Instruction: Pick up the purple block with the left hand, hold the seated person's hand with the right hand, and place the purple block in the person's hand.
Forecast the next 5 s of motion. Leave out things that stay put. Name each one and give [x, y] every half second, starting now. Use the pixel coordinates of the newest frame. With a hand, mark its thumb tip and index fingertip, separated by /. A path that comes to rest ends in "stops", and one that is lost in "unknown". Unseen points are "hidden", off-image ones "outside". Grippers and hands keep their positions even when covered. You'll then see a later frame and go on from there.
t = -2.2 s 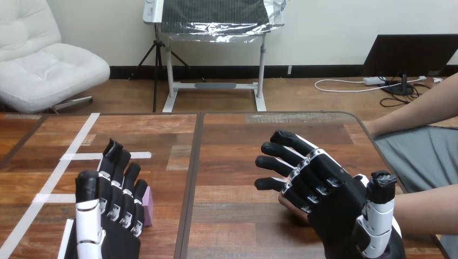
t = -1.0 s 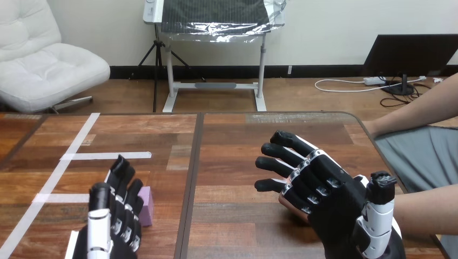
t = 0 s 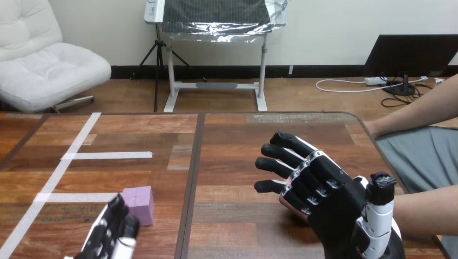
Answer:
left robot hand: [132, 218]/[119, 195] [141, 196]/[113, 159] [149, 174]/[107, 124] [155, 154]/[101, 92] [155, 148]/[101, 78] [156, 165]/[109, 98] [155, 181]/[122, 113] [156, 190]/[135, 124] [156, 198]/[144, 135] [157, 205]/[146, 145] [156, 210]/[147, 152]
right robot hand: [384, 177]/[276, 134] [385, 176]/[275, 132] [386, 175]/[275, 130] [387, 173]/[275, 126] [389, 168]/[275, 117] stops

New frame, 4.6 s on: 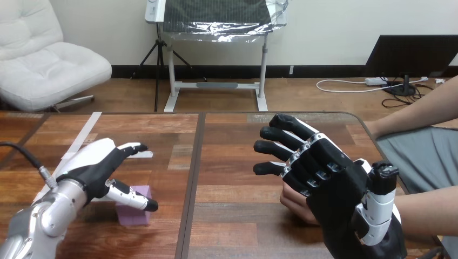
left robot hand: [157, 207]/[147, 147] [156, 210]/[147, 153] [156, 213]/[147, 158] [158, 216]/[152, 162] [154, 224]/[154, 169] [151, 229]/[155, 175] [149, 232]/[155, 181] [148, 233]/[155, 183] [146, 230]/[152, 183] [143, 226]/[146, 185] [139, 223]/[139, 188]

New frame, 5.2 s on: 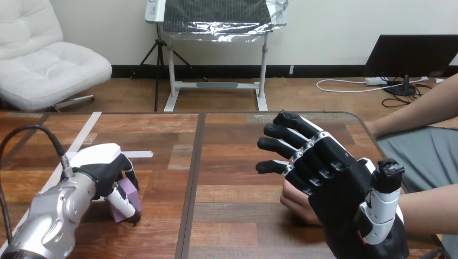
purple block: [125, 200] [123, 200] [124, 199] [136, 192] [145, 180] [151, 165] [153, 156] stops
left robot hand: [137, 221]/[137, 189] [139, 218]/[137, 188] [143, 214]/[139, 185] [158, 207]/[152, 177] [168, 196]/[161, 164] [176, 180]/[169, 147] [178, 171]/[171, 138] [179, 173]/[173, 139] stops
right robot hand: [391, 165]/[279, 113] [388, 165]/[279, 113] [384, 162]/[283, 111] [374, 148]/[296, 99] [358, 137]/[308, 89] [348, 134]/[321, 82] [339, 147]/[330, 85] [342, 169]/[341, 103] [355, 192]/[353, 118] [362, 207]/[355, 134] [366, 221]/[354, 149]

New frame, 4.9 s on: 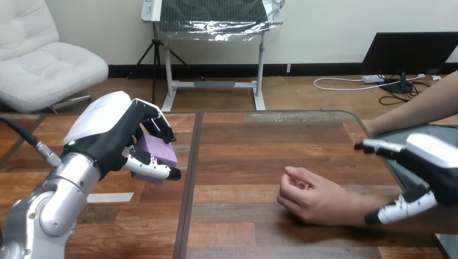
right robot hand: [366, 219]/[354, 147] [368, 230]/[351, 159] [370, 242]/[348, 171] [371, 246]/[349, 178] [371, 242]/[350, 179] [371, 238]/[350, 178] [369, 235]/[351, 179] [366, 232]/[352, 182] [362, 233]/[351, 185] [359, 234]/[350, 187] [356, 233]/[349, 189]

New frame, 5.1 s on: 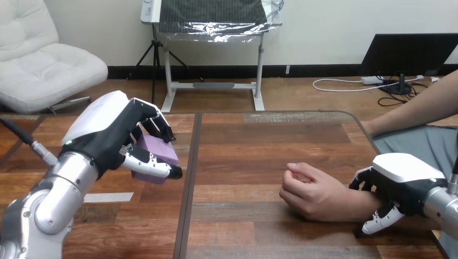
purple block: [154, 160] [153, 159] [153, 157] [153, 156] [152, 155] [156, 152] [163, 147] [168, 142] [172, 141] [182, 140] [196, 141]
left robot hand: [182, 172]/[173, 140] [181, 172]/[172, 139] [181, 171]/[172, 138] [181, 169]/[171, 136] [180, 169]/[171, 135] [184, 165]/[174, 132] [191, 160]/[180, 126] [196, 153]/[183, 121] [199, 150]/[186, 119] [209, 148]/[195, 119] [221, 149]/[207, 122]
right robot hand: [356, 233]/[349, 189] [353, 233]/[350, 190] [352, 233]/[350, 190] [352, 233]/[349, 189] [352, 232]/[350, 190] [351, 231]/[351, 190] [351, 230]/[352, 189] [351, 224]/[351, 182] [347, 215]/[348, 174] [340, 206]/[341, 165] [328, 201]/[328, 161]
person's hand: [288, 165]/[288, 172] [288, 165]/[289, 171] [288, 165]/[288, 171] [287, 166]/[288, 173] [286, 168]/[287, 174] [286, 168]/[285, 174] [287, 165]/[282, 172] [290, 156]/[268, 173] [291, 145]/[253, 178] [286, 135]/[243, 177] [272, 129]/[230, 179]

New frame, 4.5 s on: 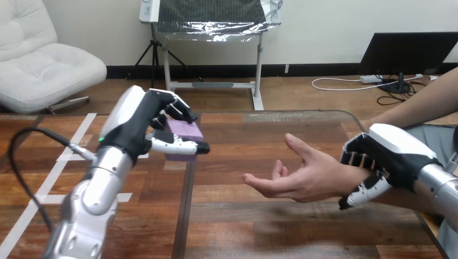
purple block: [182, 140] [196, 141] [210, 143] [228, 141] [233, 138] [235, 136] [239, 136] [243, 134] [247, 132] [250, 129] [252, 126]
left robot hand: [209, 148]/[195, 119] [221, 149]/[207, 122] [233, 150]/[219, 125] [253, 148]/[237, 123] [257, 145]/[245, 118] [260, 145]/[250, 118] [264, 147]/[254, 120] [268, 147]/[259, 119] [272, 144]/[266, 117] [277, 138]/[270, 113] [281, 123]/[271, 109]
right robot hand: [340, 206]/[341, 165] [328, 201]/[328, 161] [316, 197]/[316, 157] [302, 193]/[300, 153] [299, 192]/[298, 152] [301, 192]/[300, 153] [303, 194]/[302, 154] [305, 194]/[304, 153] [307, 194]/[306, 151] [305, 192]/[304, 147] [297, 189]/[298, 140]
person's hand: [286, 135]/[243, 177] [272, 129]/[230, 179] [258, 124]/[217, 180] [242, 118]/[201, 167] [238, 120]/[207, 152] [239, 124]/[214, 146] [242, 125]/[216, 145] [246, 124]/[219, 144] [250, 121]/[222, 142] [254, 117]/[225, 140] [259, 113]/[230, 138]

